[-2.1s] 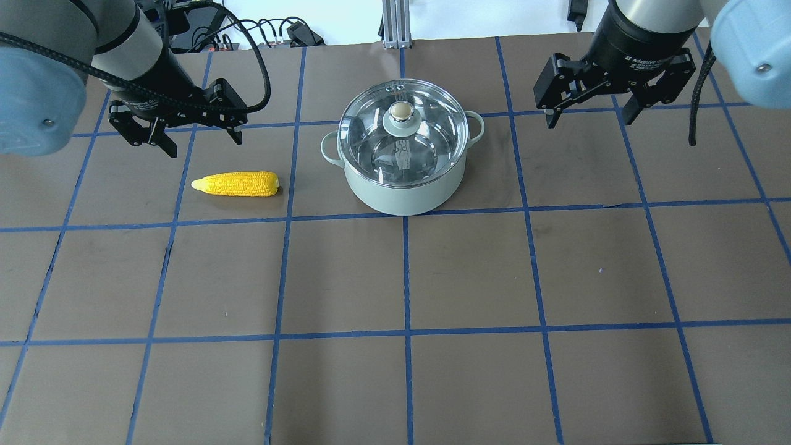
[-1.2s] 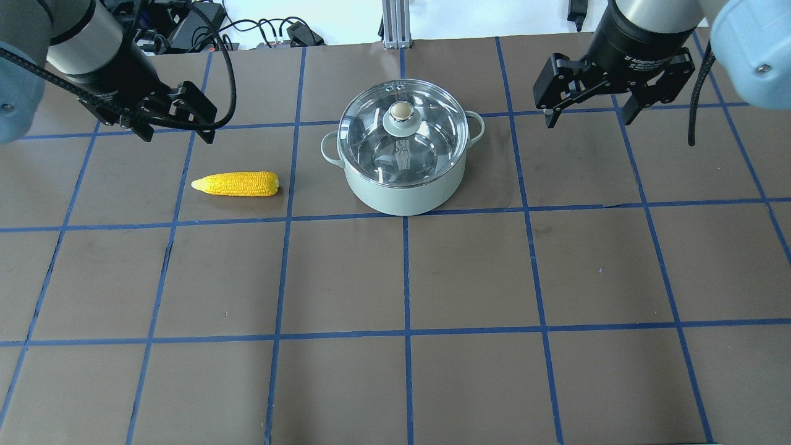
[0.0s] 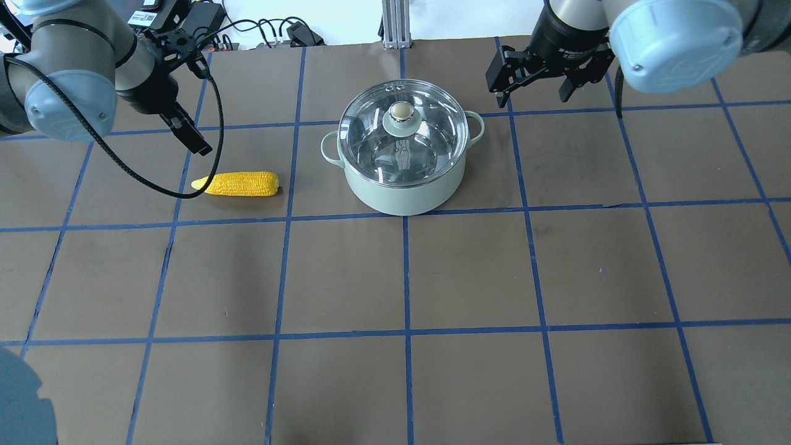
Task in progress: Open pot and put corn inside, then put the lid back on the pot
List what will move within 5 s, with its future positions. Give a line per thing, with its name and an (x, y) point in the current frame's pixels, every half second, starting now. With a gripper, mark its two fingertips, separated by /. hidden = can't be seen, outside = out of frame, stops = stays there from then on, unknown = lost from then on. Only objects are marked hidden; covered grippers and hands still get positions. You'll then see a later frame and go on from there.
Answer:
yellow corn cob: (236, 184) (236, 184) (236, 184) (236, 184) (233, 183) (228, 181) (218, 171) (252, 141) (295, 110) (338, 87) (376, 109)
glass pot lid with knob: (403, 131) (403, 131) (403, 131) (403, 131) (415, 124) (438, 112) (487, 111) (519, 124) (538, 136) (555, 147) (556, 147)
robot's left gripper: (194, 126)/(210, 159) (219, 143)/(224, 176) (229, 155)/(228, 188) (235, 158)/(232, 191) (239, 166)/(236, 198) (237, 174)/(236, 196) (220, 169)/(219, 184) (193, 125)/(196, 139) (251, 89)/(258, 105) (338, 82)/(345, 98) (387, 109)/(391, 124)
robot's right gripper: (486, 94)/(543, 89) (407, 91)/(459, 91) (389, 102)/(437, 103) (382, 113)/(427, 112) (392, 114)/(417, 113) (394, 94)/(421, 93) (461, 81)/(493, 79) (520, 106)/(557, 105) (532, 116)/(569, 115) stops

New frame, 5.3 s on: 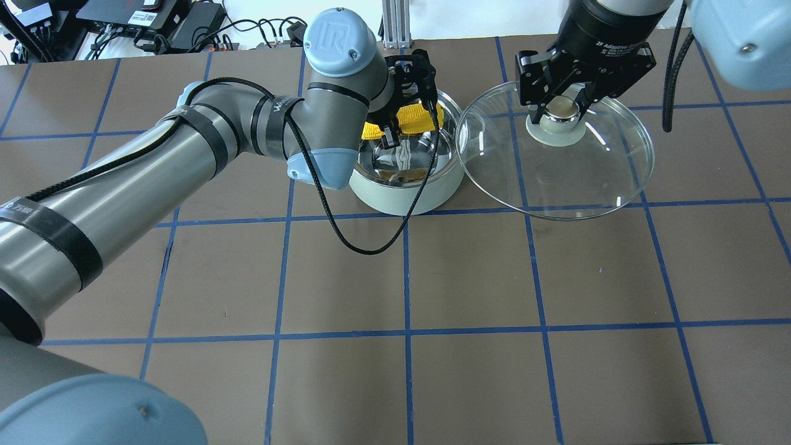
yellow corn cob: (398, 122) (402, 139) (404, 147) stops
glass pot lid with knob: (556, 147) (560, 146) (561, 146) (554, 136) (480, 126) (409, 129) (397, 134) (397, 135) (401, 131) stops
robot's left gripper: (391, 117)/(395, 132) (392, 121)/(400, 143) (388, 88)/(406, 131) (343, 59)/(374, 99) (269, 53)/(314, 75) (224, 80)/(276, 84) (194, 114)/(252, 114) (193, 138)/(251, 138) (197, 141)/(254, 141) stops
robot's right gripper: (535, 117)/(572, 114) (539, 116)/(575, 113) (541, 116)/(578, 113) (537, 106)/(573, 104) (482, 91)/(514, 93) (390, 105)/(417, 109) (383, 111)/(409, 114) (382, 112)/(408, 113) (390, 109)/(416, 109) stops

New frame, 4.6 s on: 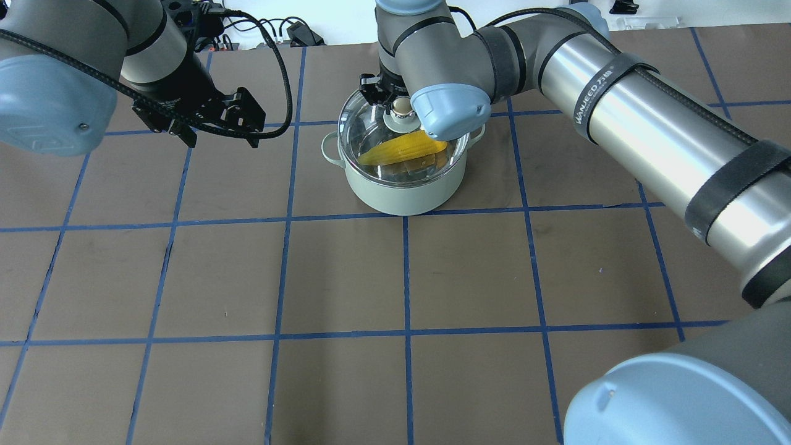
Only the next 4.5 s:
robot's right gripper: (392, 109)/(418, 110) (392, 112)/(417, 112) (393, 113)/(418, 113) (393, 115)/(418, 115) (392, 115)/(418, 115) (387, 97)/(437, 97) (474, 94)/(534, 92) (534, 132)/(606, 126) (537, 135)/(611, 128) (542, 133)/(616, 126)

